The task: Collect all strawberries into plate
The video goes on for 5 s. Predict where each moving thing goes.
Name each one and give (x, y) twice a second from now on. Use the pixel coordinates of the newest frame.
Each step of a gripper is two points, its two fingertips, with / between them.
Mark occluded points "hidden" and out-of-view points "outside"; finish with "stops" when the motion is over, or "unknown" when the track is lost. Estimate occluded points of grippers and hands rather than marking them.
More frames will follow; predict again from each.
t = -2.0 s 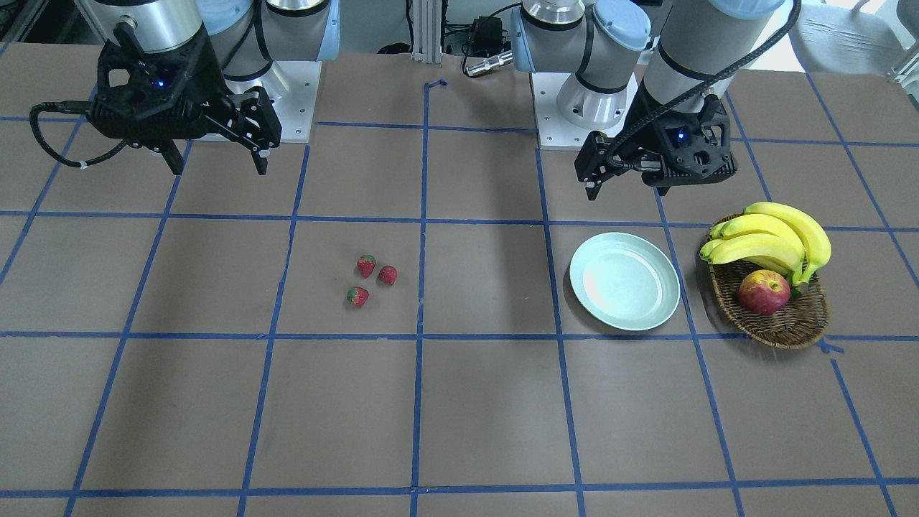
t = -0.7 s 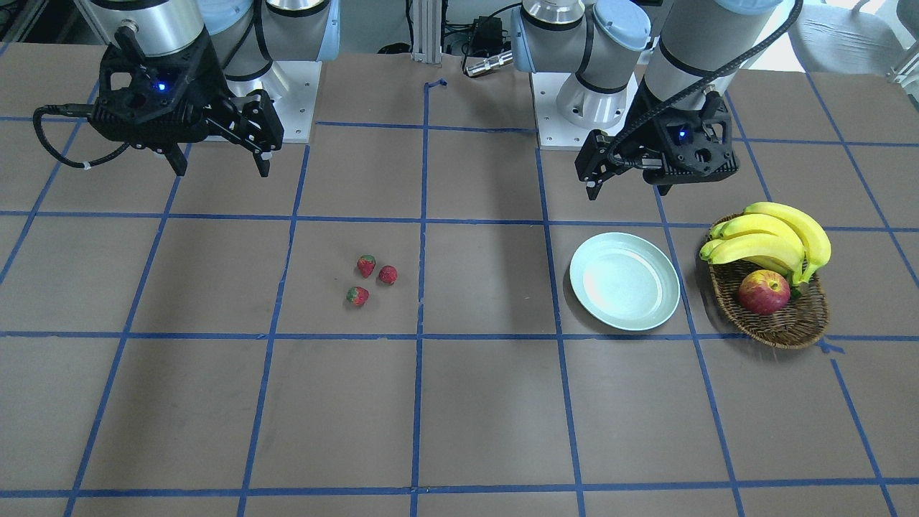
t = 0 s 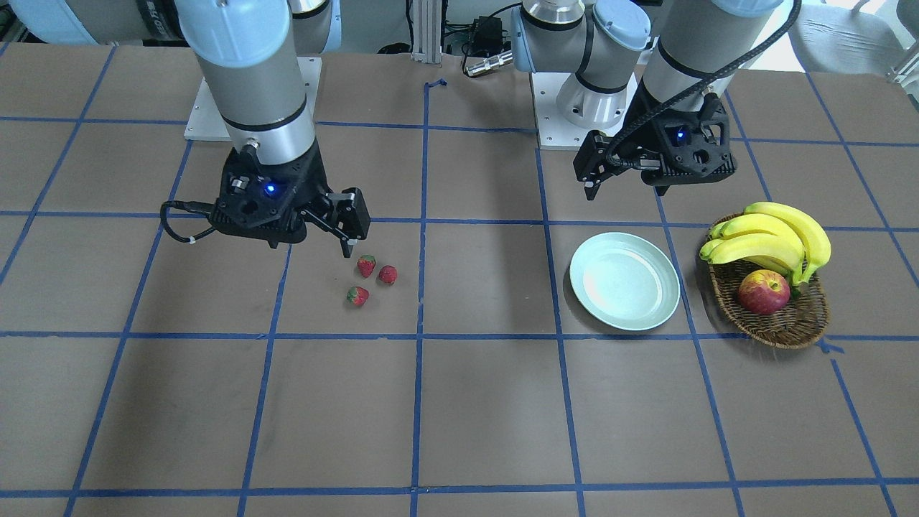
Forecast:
robot's right gripper: (344, 249)/(277, 241) (393, 278)/(337, 266) (410, 288)/(360, 277) (411, 288)/(365, 278) (411, 284)/(370, 276) (411, 280)/(376, 273) (403, 279)/(385, 275) (410, 285)/(393, 282) (460, 287)/(443, 284) (494, 298)/(477, 295) (502, 300)/(471, 293)

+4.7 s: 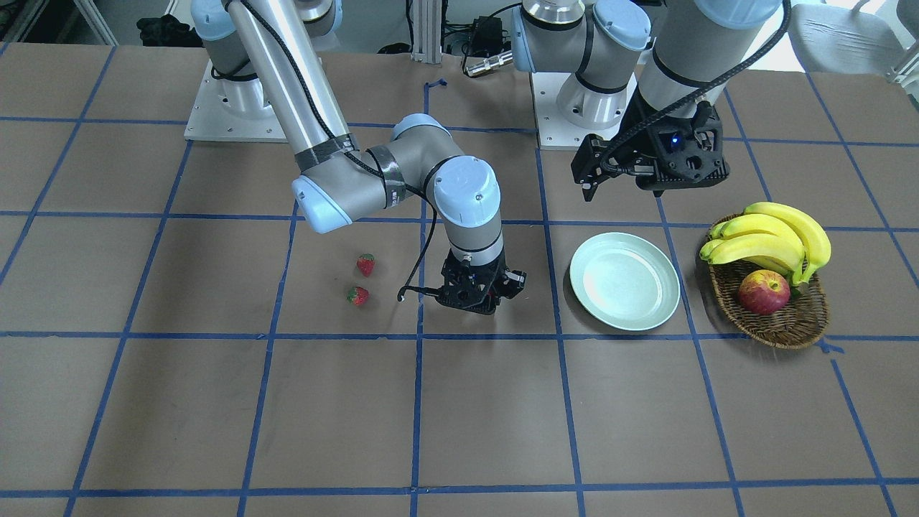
red strawberry with green top: (358, 297) hidden hidden hidden hidden hidden hidden (434, 294) (446, 296) stops
robot's right gripper: (497, 299)/(480, 296) (500, 298)/(454, 289) (430, 298)/(378, 288) (386, 296)/(339, 287) (379, 297)/(340, 289) (368, 299)/(351, 295) (408, 293)/(391, 288) (447, 295)/(430, 291) (456, 297)/(430, 292) (427, 282)/(377, 272) (384, 271)/(338, 261)

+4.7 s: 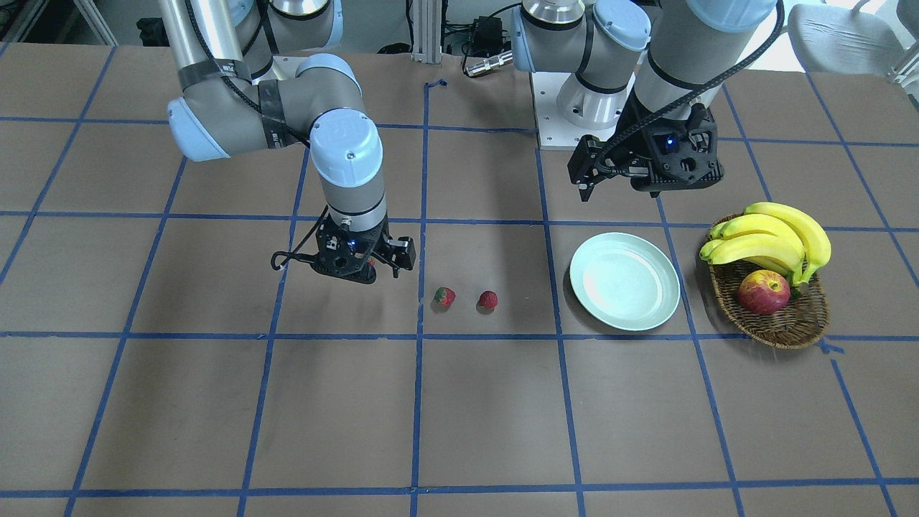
red strawberry: (366, 266) (366, 266) (366, 266) hidden hidden hidden hidden (474, 287) stops
robot's left gripper: (648, 193)/(585, 197) (648, 193)/(585, 197) (648, 193)/(585, 197) (648, 193)/(585, 197) (648, 193)/(585, 197) (648, 193)/(585, 197) (648, 192)/(585, 197) (648, 193)/(586, 198) (627, 200)/(565, 201) (627, 199)/(565, 201) (626, 212)/(565, 215)
robot's right gripper: (397, 274)/(348, 263) (383, 271)/(341, 262) (376, 273)/(352, 268) (393, 274)/(378, 272) (452, 272)/(437, 269) (480, 288)/(465, 285) (487, 290)/(457, 284) (460, 277)/(409, 267) (336, 254)/(271, 246) (257, 215)/(177, 211) (250, 218)/(169, 214)

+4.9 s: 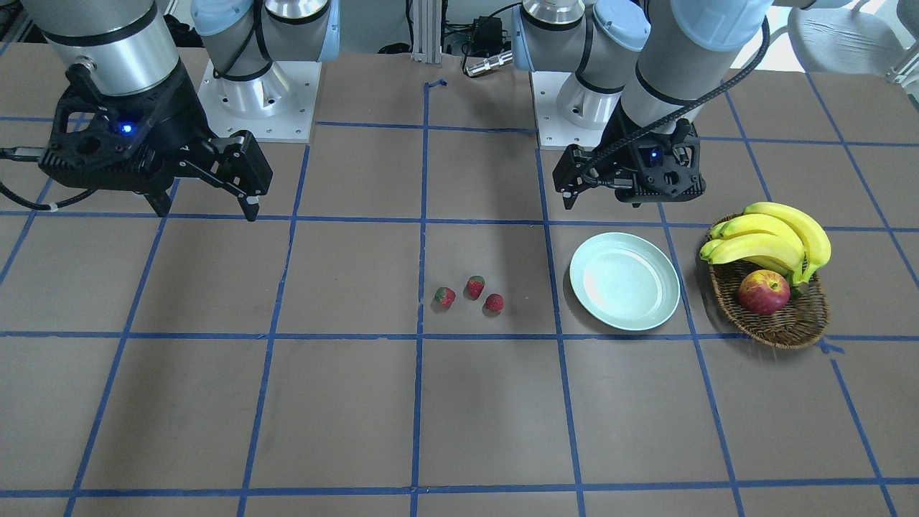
robot's left gripper: (629, 204)/(568, 207) (596, 250)/(542, 257) (561, 272)/(514, 284) (534, 293)/(489, 306) (523, 298)/(480, 309) (516, 298)/(479, 308) (504, 302)/(490, 306) (534, 300)/(518, 305) (612, 279)/(594, 283) (639, 271)/(622, 276) (640, 276)/(624, 280)

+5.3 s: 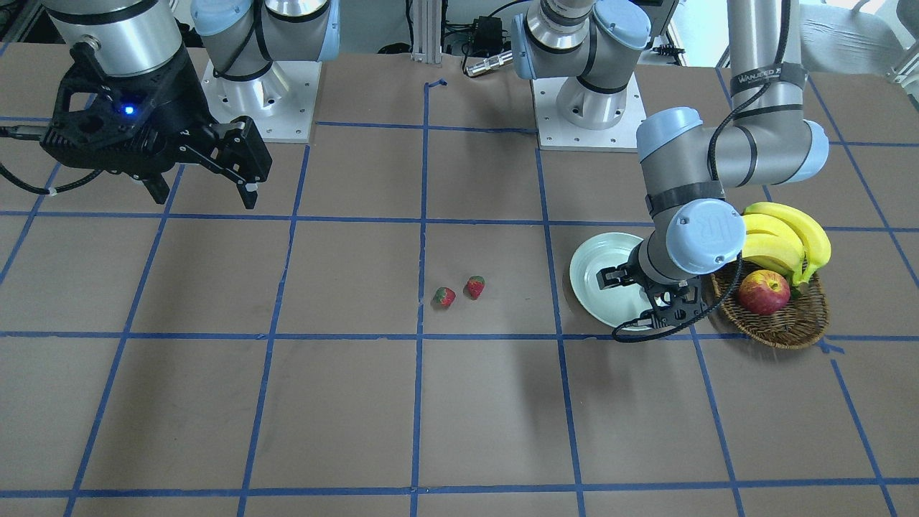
red strawberry: (474, 287) (474, 287) (474, 287) (474, 287) (477, 287) (481, 287) (520, 283) (587, 275) (623, 282) (630, 302) (636, 317)
robot's left gripper: (648, 273)/(611, 282) (596, 259)/(549, 277) (529, 258)/(487, 280) (510, 258)/(469, 278) (503, 270)/(463, 290) (494, 274)/(463, 288) (506, 287)/(490, 293) (580, 274)/(562, 279) (643, 262)/(625, 267) (648, 263)/(623, 271) (633, 270)/(586, 289)

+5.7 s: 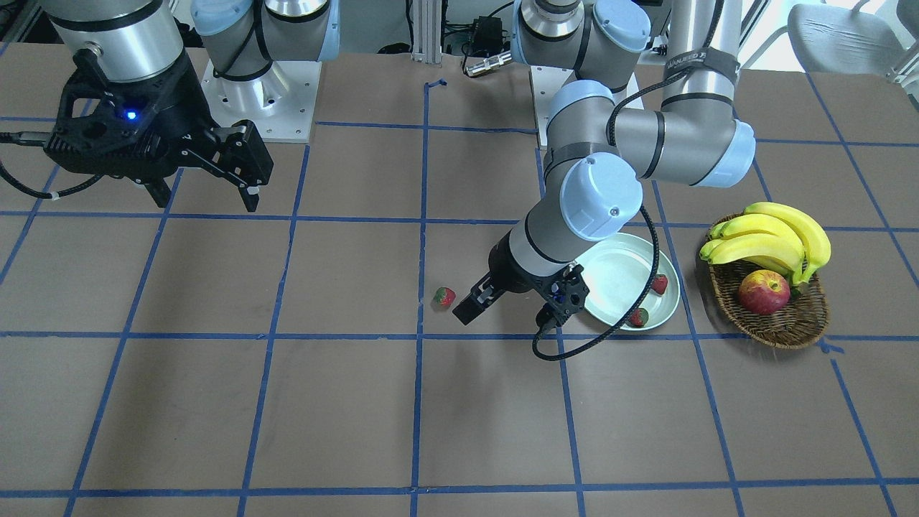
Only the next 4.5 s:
red strawberry with green top: (445, 297) (445, 297) hidden hidden hidden hidden hidden (635, 291) (642, 296) (649, 302)
robot's left gripper: (494, 280)/(461, 315) (465, 286)/(435, 323) (460, 290)/(435, 320) (459, 299)/(448, 309) (504, 302)/(491, 310) (587, 280)/(572, 285) (627, 265)/(610, 269) (657, 266)/(606, 281) (656, 260)/(600, 273) (674, 214)/(610, 221)

